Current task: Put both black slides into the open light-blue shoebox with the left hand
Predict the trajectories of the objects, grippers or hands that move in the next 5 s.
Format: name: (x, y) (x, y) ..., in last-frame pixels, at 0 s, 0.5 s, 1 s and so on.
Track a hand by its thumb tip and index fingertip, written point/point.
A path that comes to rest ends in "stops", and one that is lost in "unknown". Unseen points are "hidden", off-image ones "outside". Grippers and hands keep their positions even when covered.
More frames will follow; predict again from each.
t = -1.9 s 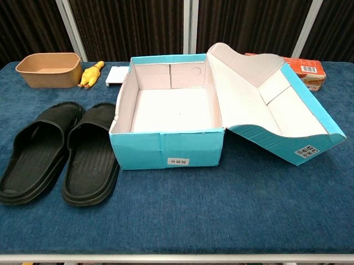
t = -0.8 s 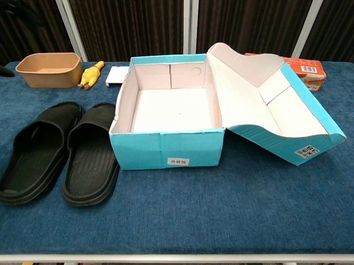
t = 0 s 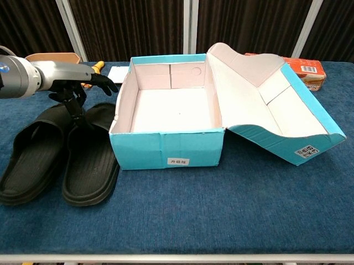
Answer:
black slide sandal: (92, 153) (92, 153) (90, 144) (82, 116) (92, 64) (156, 50) (177, 70) (176, 81) (183, 94) (188, 104) (190, 108)
left robot hand: (91, 129)/(112, 94) (87, 132)/(106, 101) (86, 120)/(101, 96) (75, 89)/(86, 70) (83, 39)/(89, 20) (148, 34)/(150, 13) (164, 55)/(169, 34) (163, 68)/(173, 41) (171, 82)/(180, 55) (176, 92)/(182, 68) (178, 101)/(182, 67)

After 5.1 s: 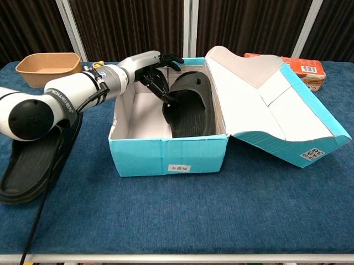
black slide sandal: (40, 153) (40, 153) (40, 153) (40, 154) (41, 135) (45, 88) (128, 44) (149, 66) (151, 88) (150, 102) (150, 105)
left robot hand: (178, 103)/(182, 66) (153, 82)/(159, 40) (49, 94)/(64, 45) (38, 135)/(56, 96) (41, 118)/(55, 90) (36, 63)/(42, 47) (119, 20)/(119, 1) (136, 45)/(142, 17) (139, 72)/(146, 44) (140, 91)/(146, 64) (141, 102)/(146, 67)

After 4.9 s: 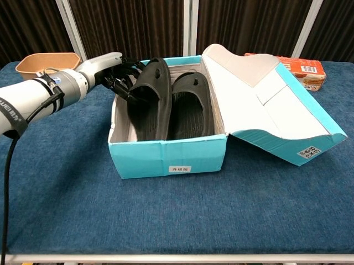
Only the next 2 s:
black slide sandal: (151, 106) (145, 103) (145, 103) (144, 105) (143, 107)
left robot hand: (143, 102)/(147, 70) (134, 104)/(145, 57) (133, 83)/(149, 38) (149, 95)/(161, 60) (154, 88)/(162, 57)

